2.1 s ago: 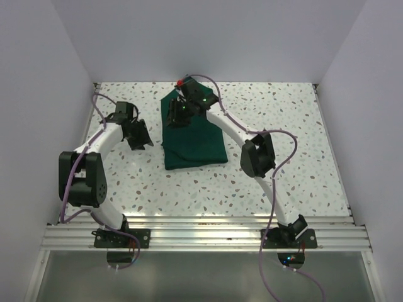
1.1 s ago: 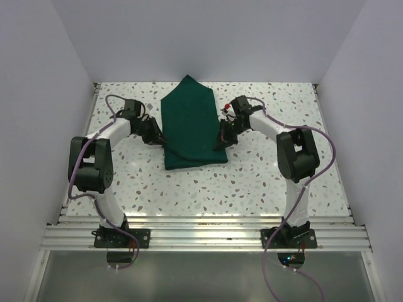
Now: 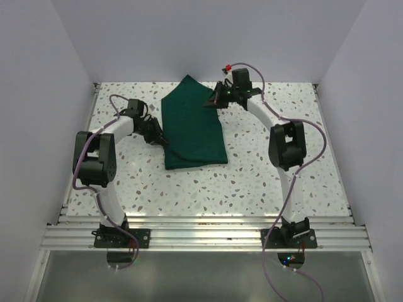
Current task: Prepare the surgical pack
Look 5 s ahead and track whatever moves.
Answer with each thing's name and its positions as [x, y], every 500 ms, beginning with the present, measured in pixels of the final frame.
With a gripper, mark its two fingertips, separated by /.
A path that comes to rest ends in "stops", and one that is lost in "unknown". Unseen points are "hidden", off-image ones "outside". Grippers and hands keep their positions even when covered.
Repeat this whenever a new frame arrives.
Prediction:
dark green surgical drape: [193, 127] [193, 127] [193, 127] [193, 127] [193, 127] [193, 127] [193, 127] [193, 128] [193, 134] [193, 142] [193, 142]
robot's left gripper: [167, 143]/[169, 142] [168, 145]/[169, 144] [168, 145]/[169, 144] [167, 145]/[168, 144] [162, 132]/[165, 130] [171, 131]/[171, 131] [170, 130]/[170, 130] [168, 128]/[168, 128] [166, 136]/[166, 136] [162, 142]/[162, 142] [162, 147]/[163, 146]
robot's right gripper: [204, 106]/[204, 106] [209, 117]/[209, 117] [203, 101]/[203, 101] [212, 100]/[212, 100] [221, 99]/[222, 100] [212, 126]/[212, 126] [214, 129]/[214, 129] [216, 126]/[216, 126] [220, 138]/[220, 138] [223, 143]/[223, 143] [218, 142]/[218, 142]

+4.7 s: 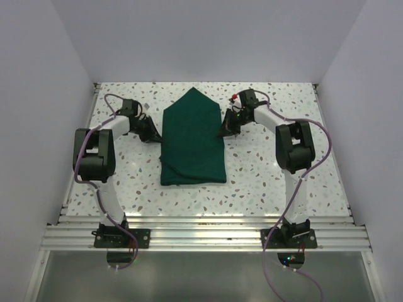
dark green surgical drape: [193, 142] [193, 142] [193, 142] [193, 142] [193, 142] [193, 142] [193, 142] [192, 143] [192, 155] [192, 167] [192, 173]
robot's left gripper: [162, 141]/[163, 140] [160, 146]/[160, 146] [153, 120]/[160, 116] [158, 111]/[166, 108] [166, 108]/[169, 106] [160, 113]/[166, 110] [168, 112]/[168, 112] [165, 111]/[165, 111] [160, 126]/[160, 126] [159, 159]/[159, 159] [160, 169]/[160, 169]
robot's right gripper: [217, 137]/[217, 137] [225, 142]/[225, 142] [218, 113]/[226, 117] [213, 107]/[221, 111] [213, 107]/[218, 110] [213, 107]/[218, 110] [213, 109]/[216, 111] [214, 111]/[214, 111] [220, 119]/[221, 119] [225, 154]/[225, 154] [226, 165]/[226, 165]

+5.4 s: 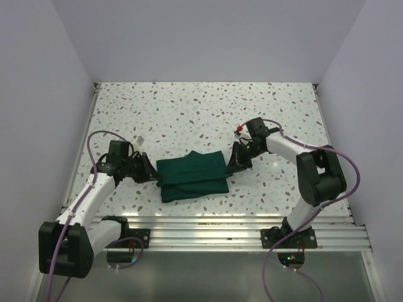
dark green surgical drape: [193, 176] [194, 177] [194, 177] [194, 177] [194, 177] [183, 171] [173, 164] [173, 164] [174, 164] [175, 165] [178, 165]
robot's left gripper: [160, 177]/[161, 177] [155, 175]/[161, 173] [162, 156]/[170, 153] [163, 146]/[165, 144] [170, 143]/[175, 140] [167, 143]/[175, 139] [159, 139]/[169, 136] [156, 148]/[167, 144] [164, 149]/[170, 147] [165, 142]/[169, 140] [168, 141]/[168, 141]
robot's right gripper: [226, 173]/[226, 173] [227, 177]/[235, 180] [219, 153]/[228, 155] [222, 191]/[222, 191] [219, 201]/[219, 201] [202, 174]/[202, 174] [217, 160]/[223, 160] [219, 169]/[226, 168] [217, 168]/[224, 168] stops

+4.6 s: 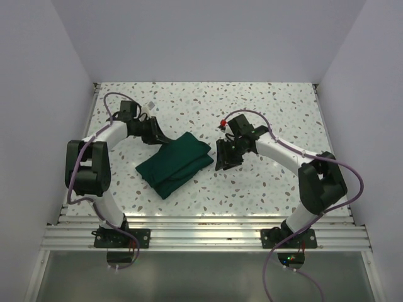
dark green surgical drape: [175, 165] [178, 165] [181, 167] [181, 169] [181, 169] [181, 168] [181, 166] [184, 164] [186, 163] [181, 164] [181, 165]
robot's left gripper: [167, 142]/[168, 141] [174, 145]/[174, 145] [188, 176]/[195, 175] [173, 168]/[186, 169] [167, 186]/[182, 194] [166, 183]/[174, 189] [170, 181]/[171, 182] [179, 178]/[179, 178] [190, 176]/[190, 176] [191, 175]/[191, 175] [194, 175]/[194, 175]
robot's right gripper: [216, 169]/[223, 169] [217, 167]/[223, 167] [230, 150]/[236, 152] [212, 150]/[220, 154] [216, 166]/[225, 170] [220, 171]/[229, 175] [217, 169]/[226, 173] [210, 167]/[217, 171] [201, 167]/[201, 167] [186, 167]/[187, 167] [206, 162]/[208, 163]

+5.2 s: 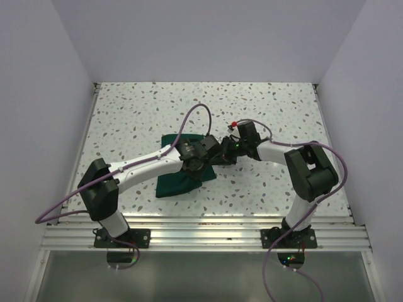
robot's left gripper: [194, 173]/[194, 173] [191, 173]/[191, 173] [192, 175]/[199, 179] [193, 149]/[209, 156] [185, 155]/[200, 163] [185, 161]/[185, 161] [185, 158]/[185, 158] [186, 160]/[187, 160] [189, 161]/[198, 164] [193, 163]/[194, 164] [193, 169]/[199, 172]
robot's right gripper: [209, 163]/[210, 163] [181, 164]/[182, 164] [193, 160]/[195, 161] [206, 154]/[211, 157] [220, 156]/[225, 160] [205, 157]/[207, 159] [181, 160]/[181, 160] [201, 150]/[202, 150] [204, 147]/[204, 147] [193, 153]/[193, 153] [205, 147]/[205, 148]

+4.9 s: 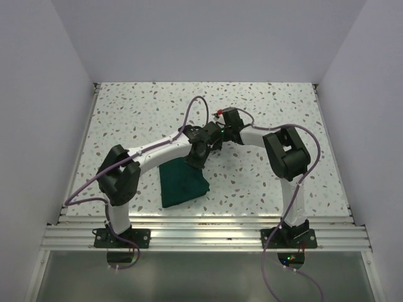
dark green surgical drape: [181, 172] [182, 173] [183, 172] [186, 168] [195, 162] [195, 162] stops
robot's left gripper: [195, 168]/[196, 168] [196, 169]/[207, 173] [205, 182]/[212, 185] [201, 199]/[207, 202] [188, 189]/[199, 193] [207, 179]/[215, 181] [197, 188]/[203, 190] [204, 165]/[215, 171] [205, 158]/[217, 167] [203, 157]/[215, 166] [206, 161]/[217, 172]
robot's right gripper: [197, 149]/[197, 149] [202, 142]/[210, 148] [193, 148]/[196, 151] [208, 151]/[208, 151] [221, 156]/[227, 161] [224, 150]/[225, 150] [222, 157]/[222, 157] [223, 150]/[232, 157] [233, 157]/[240, 167] [234, 158]/[237, 165] [231, 164]/[233, 167]

